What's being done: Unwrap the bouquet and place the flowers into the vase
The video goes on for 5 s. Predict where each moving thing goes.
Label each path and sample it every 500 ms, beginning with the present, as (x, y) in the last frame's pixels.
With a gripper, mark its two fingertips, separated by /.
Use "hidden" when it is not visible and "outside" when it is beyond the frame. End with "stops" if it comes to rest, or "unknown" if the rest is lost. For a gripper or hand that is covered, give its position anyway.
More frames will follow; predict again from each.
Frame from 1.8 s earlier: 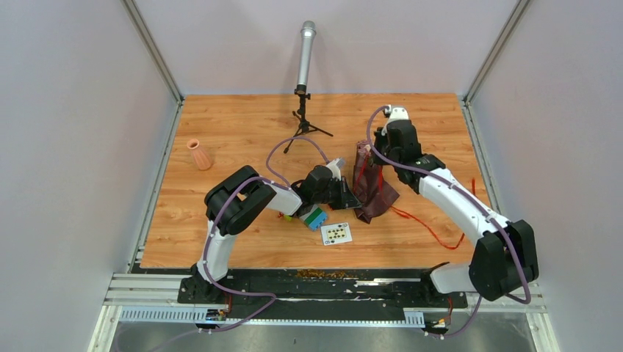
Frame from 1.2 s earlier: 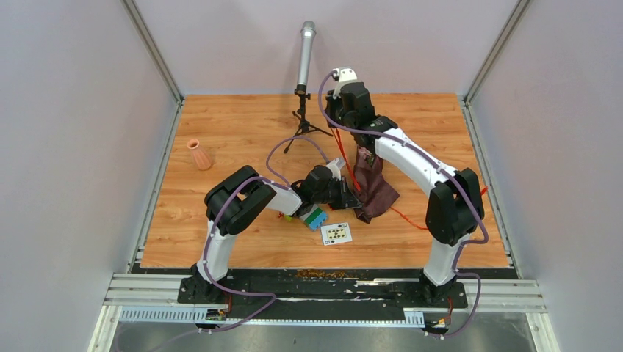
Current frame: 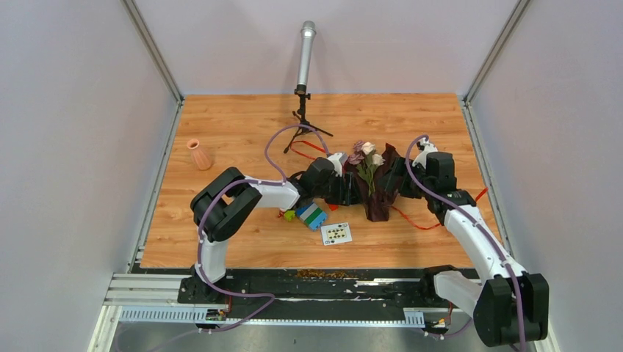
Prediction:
dark maroon wrapping paper: (376, 185) (374, 184) (372, 185) (373, 186) (376, 188) (377, 188) (378, 189) (376, 189) (377, 192) (379, 196) (380, 197)
robot's left gripper: (347, 199)/(361, 201) (331, 182)/(347, 184) (325, 186)/(345, 187) (336, 195)/(336, 195) (329, 195)/(329, 195) (330, 195)/(330, 195) (330, 195)/(330, 195) (331, 194)/(331, 194) (331, 192)/(331, 192) (320, 187)/(334, 187) (345, 187)/(355, 190)
robot's right gripper: (378, 181)/(396, 185) (387, 183)/(390, 184) (389, 184)/(391, 184) (397, 187)/(398, 187) (421, 200)/(432, 207) (415, 173)/(426, 179) (379, 173)/(386, 177) (367, 193)/(371, 195) (371, 225)/(377, 227) (377, 223)/(387, 228) (395, 204)/(406, 208)

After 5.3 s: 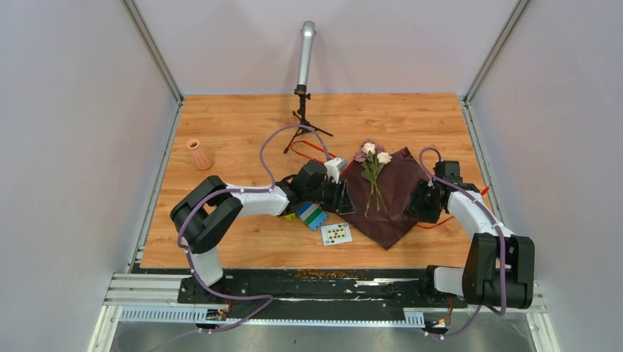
pale pink rose: (376, 179) (376, 179) (376, 180) (376, 180) (376, 181) (376, 182) (375, 184) (372, 187) (369, 189) stops
robot's left gripper: (349, 208)/(356, 210) (342, 208)/(354, 213) (292, 159)/(312, 164) (237, 152)/(265, 156) (233, 156)/(261, 160) (236, 157)/(264, 161) (262, 157)/(286, 163) (271, 166)/(293, 171) stops
robot's right gripper: (405, 212)/(416, 218) (406, 210)/(418, 216) (381, 182)/(389, 184) (375, 177)/(380, 178) (373, 177)/(374, 177) (376, 172)/(376, 172) (375, 164)/(376, 164) (374, 189)/(376, 189) (372, 189)/(378, 189) (376, 185)/(387, 185) (383, 195)/(389, 195)

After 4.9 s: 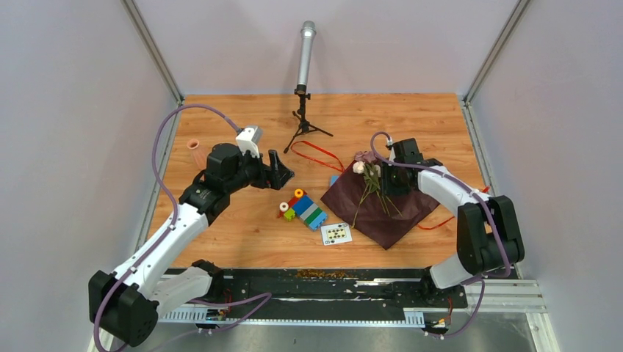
cream rose: (372, 185) (372, 185) (372, 185) (372, 185) (372, 185) (372, 185) (372, 185) (372, 185) (367, 177) (352, 169) (330, 161)
robot's left gripper: (272, 168)/(293, 173) (271, 168)/(293, 172) (271, 170)/(293, 173) (272, 169)/(294, 173) (277, 173)/(297, 175) (277, 173)/(297, 175) (277, 173)/(297, 176) (277, 173)/(296, 176) (282, 171)/(300, 175) (318, 173)/(329, 180) (329, 168)/(333, 171)
robot's right gripper: (382, 193)/(389, 193) (385, 195)/(387, 195) (384, 198)/(385, 198) (380, 190)/(381, 190) (372, 189)/(376, 188) (368, 175)/(374, 173) (368, 179)/(373, 178) (370, 181)/(370, 181) (367, 166)/(368, 166) (343, 151)/(344, 151) (321, 153)/(322, 153)

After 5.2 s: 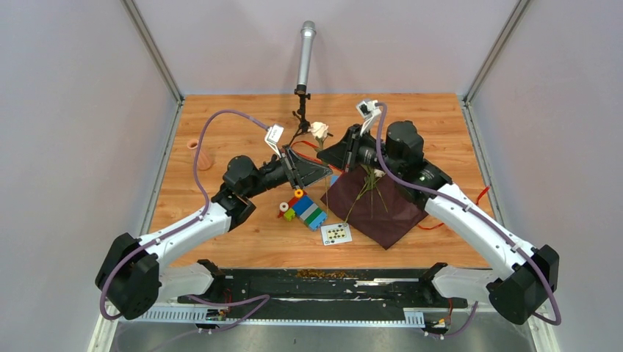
cream rose: (322, 159) (317, 154) (264, 123) (216, 104) (199, 108) (182, 112) (183, 120) (188, 129) (191, 136) hidden (190, 136)
robot's left gripper: (330, 168)/(332, 170) (330, 168)/(330, 168) (269, 125)/(269, 125) (202, 103)/(202, 103) (178, 101)/(178, 101) (182, 111)/(182, 111) (186, 121)/(186, 121) (179, 130)/(195, 126) (170, 135)/(195, 126) (179, 120)/(206, 114) (243, 139)/(267, 142)
robot's right gripper: (318, 154)/(319, 153) (315, 156)/(324, 151) (338, 153)/(361, 143) (356, 161)/(383, 153) (360, 162)/(387, 154) (361, 163)/(388, 155) (361, 165)/(388, 157) (361, 165)/(388, 157) (363, 166)/(390, 158) (366, 169)/(392, 163) (368, 180)/(388, 180)

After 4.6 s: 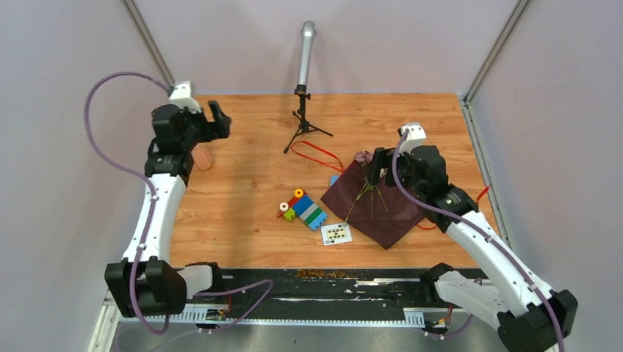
dusty pink rose: (372, 181) (372, 181) (372, 181) (367, 169) (361, 156) (352, 145) (332, 152) (329, 153) (329, 153) (277, 114) (217, 97)
robot's left gripper: (203, 122)/(230, 119) (244, 140)/(267, 143) (243, 141)/(266, 144) (244, 142)/(267, 145) (247, 141)/(269, 144) (298, 144)/(310, 152) (330, 155)/(333, 163) (333, 157)/(334, 160) (334, 160)/(334, 160) (303, 128)/(303, 128) (213, 103)/(213, 103)
robot's right gripper: (366, 167)/(390, 163) (369, 184)/(387, 184) (371, 199)/(380, 199) (374, 197)/(375, 197) (378, 179)/(378, 179) (348, 169)/(348, 168) (328, 176)/(328, 176) (326, 177)/(327, 177) (326, 177)/(327, 176) (332, 177)/(343, 164) (352, 180)/(368, 168)

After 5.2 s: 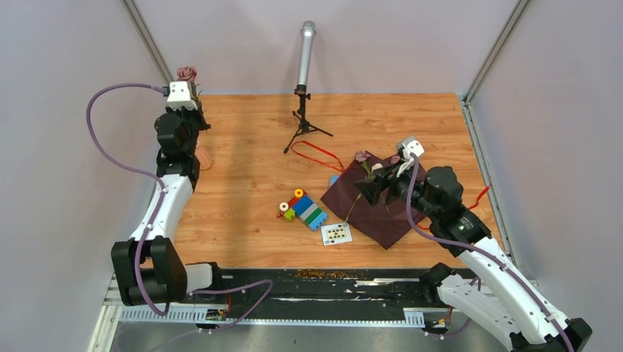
dusty pink rose: (195, 97) (182, 107) (185, 116) (187, 123) (190, 129) (191, 132) (192, 134) stops
robot's left gripper: (200, 102)/(200, 102) (183, 106)/(183, 106) (186, 115)/(186, 115) (188, 123)/(188, 123) (189, 131)/(189, 131) (184, 134)/(194, 132) (175, 136)/(198, 129) (170, 124)/(195, 116) (190, 123)/(216, 118) (237, 129)/(260, 131) (240, 128)/(263, 129)
robot's right gripper: (355, 183)/(372, 171) (357, 183)/(374, 172) (357, 185)/(373, 173) (356, 186)/(372, 175) (357, 186)/(373, 174) (358, 186)/(374, 174) (358, 187)/(374, 175) (359, 187)/(376, 174) (358, 185)/(375, 176) (358, 187)/(374, 187) (377, 181)/(387, 184)

